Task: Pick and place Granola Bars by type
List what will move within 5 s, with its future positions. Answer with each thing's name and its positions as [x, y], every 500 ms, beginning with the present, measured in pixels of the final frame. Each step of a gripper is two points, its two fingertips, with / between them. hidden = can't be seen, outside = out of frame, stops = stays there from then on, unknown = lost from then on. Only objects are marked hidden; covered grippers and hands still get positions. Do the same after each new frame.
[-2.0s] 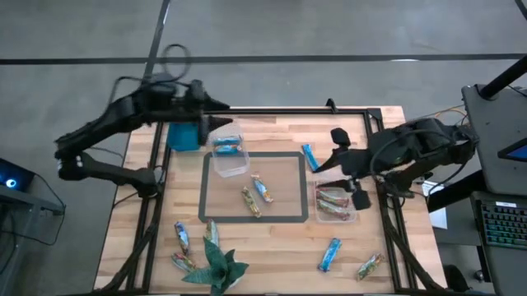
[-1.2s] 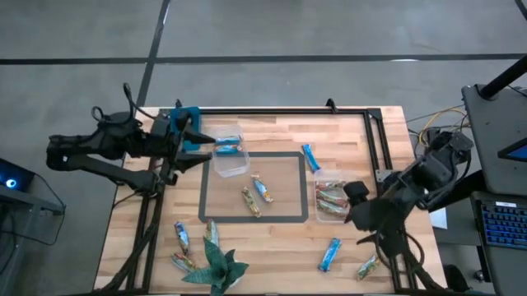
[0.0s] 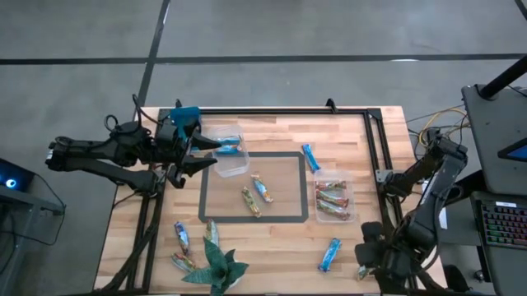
gold-patterned granola bar: [371, 266] [371, 266] hidden hidden hidden [371, 275] [362, 280] [315, 233] [284, 190] [265, 164] [249, 156]
robot's left gripper: [221, 145]/[218, 158] [221, 145]/[218, 158] [221, 145]/[218, 158] [220, 144]/[216, 157] [218, 143]/[214, 157] [218, 143]/[214, 156] [217, 141]/[214, 154] [217, 140]/[214, 154] [219, 141]/[216, 155] [227, 136]/[227, 150] [234, 134]/[234, 149]
robot's right gripper: [372, 274]/[367, 256] [370, 274]/[364, 259] [374, 277]/[367, 263] [375, 270]/[370, 258] [374, 266]/[373, 263] [375, 273]/[375, 273] [365, 280]/[365, 280] [317, 230]/[317, 230] [283, 188]/[283, 188] [262, 163]/[262, 163] [248, 157]/[248, 156]

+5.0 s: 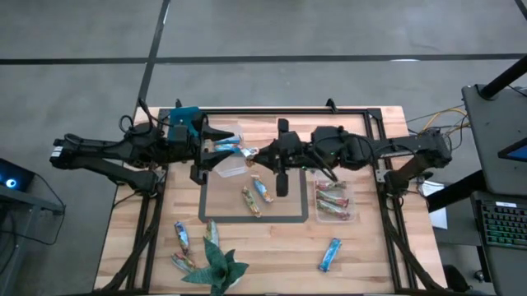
gold-patterned granola bar: [249, 156] [243, 157] [235, 160] [232, 159] [232, 158] [234, 148] [235, 143] [236, 138] [230, 148] [228, 150] [229, 152]
robot's left gripper: [234, 134]/[234, 149] [237, 145]/[235, 160] [244, 149]/[242, 164] [239, 146]/[237, 160] [238, 151]/[238, 155] [237, 141]/[237, 143] [242, 128]/[242, 129] [243, 137]/[243, 138] [236, 149]/[236, 149] [235, 148]/[235, 149] [237, 154]/[237, 154]
robot's right gripper: [248, 157]/[248, 156] [241, 156]/[241, 156] [234, 159]/[234, 159] [231, 161]/[231, 161] [232, 163]/[232, 162] [246, 162]/[246, 153] [282, 167]/[281, 154] [304, 177]/[302, 165] [308, 189]/[306, 177] [308, 189]/[306, 178] [307, 184]/[305, 173]

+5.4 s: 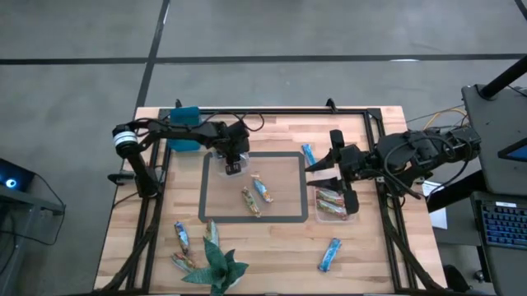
robot's left gripper: [237, 156]/[238, 157] [235, 147]/[236, 152] [236, 134]/[237, 142] [236, 115]/[239, 123] [226, 114]/[230, 121] [229, 133]/[231, 139] [230, 158]/[232, 165] [237, 170]/[238, 177] [236, 171]/[237, 179] [233, 178]/[234, 185] [237, 175]/[237, 183]
robot's right gripper: [306, 183]/[305, 173] [307, 183]/[305, 173] [307, 183]/[305, 174] [302, 173]/[302, 159] [277, 164]/[283, 153] [276, 164]/[284, 154] [289, 159]/[297, 149] [304, 160]/[312, 149] [309, 166]/[316, 157] [313, 162]/[321, 154] [313, 147]/[322, 141]

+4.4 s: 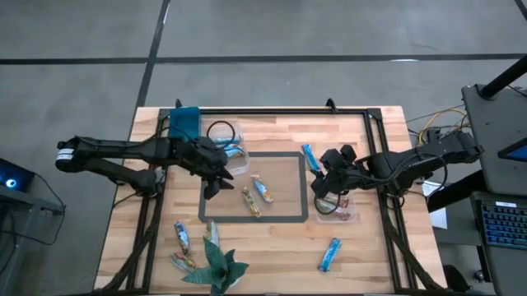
blue granola bar: [310, 158] [310, 158] [310, 158] [310, 158] [310, 156] [309, 154] [307, 149] [291, 125] [273, 122] [250, 138] [236, 146]
robot's left gripper: [233, 178]/[233, 186] [236, 176]/[237, 184] [240, 171]/[240, 179] [240, 171]/[240, 179] [240, 171]/[239, 179] [240, 171]/[239, 179] [237, 168]/[237, 176] [230, 136]/[230, 146] [226, 118]/[227, 128] [231, 119]/[232, 133] [237, 127]/[236, 144]
robot's right gripper: [311, 170]/[319, 161] [314, 146]/[324, 140] [310, 154]/[319, 149] [308, 160]/[316, 155] [308, 163]/[316, 158] [310, 161]/[312, 160] [309, 154]/[309, 154] [293, 131]/[293, 131] [275, 129]/[276, 129] [252, 146]/[252, 146] [240, 155]/[240, 155]

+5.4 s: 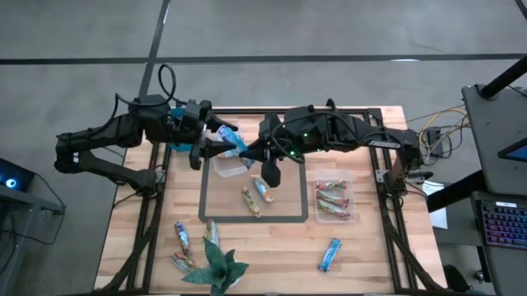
blue granola bar: [236, 146] [229, 133] [223, 120] [209, 104] [183, 98] [185, 99] [187, 111] [189, 126] [185, 140] stops
robot's left gripper: [238, 129]/[236, 144] [237, 131]/[237, 135] [235, 125]/[235, 126] [210, 96]/[210, 97] [185, 81]/[186, 81] [190, 89]/[190, 90] [193, 100]/[193, 101] [191, 117]/[191, 118] [185, 131]/[185, 132] [188, 137]/[188, 138] [192, 132]/[193, 139]
robot's right gripper: [241, 154]/[241, 154] [242, 152]/[242, 152] [262, 139]/[263, 130] [287, 150]/[288, 140] [286, 163]/[286, 154] [284, 165]/[284, 157] [281, 166]/[281, 157] [281, 167]/[280, 159] [281, 171]/[281, 163] [282, 175]/[281, 166] [282, 176]/[281, 165]

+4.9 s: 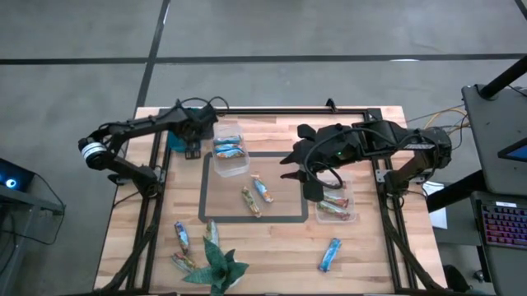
blue granola bar: [330, 255] [330, 255] [330, 255] [330, 255] [330, 255] [327, 251] [326, 251] [323, 253] [308, 236] [280, 192] [267, 166]
robot's left gripper: [192, 134]/[193, 141] [198, 121]/[202, 128] [207, 119]/[209, 126] [216, 140]/[217, 148] [228, 147]/[230, 156] [230, 147]/[231, 155] [230, 147]/[231, 155] [230, 145]/[231, 154] [232, 143]/[232, 153] [231, 136]/[231, 149] [237, 129]/[237, 150]
robot's right gripper: [282, 176]/[281, 165] [293, 179]/[291, 169] [319, 203]/[313, 192] [335, 237]/[326, 224] [342, 258]/[333, 246] [339, 252]/[332, 241] [336, 254]/[331, 246] [333, 251]/[333, 251] [314, 238]/[314, 237] [285, 200]/[285, 200] [269, 155]/[269, 155]

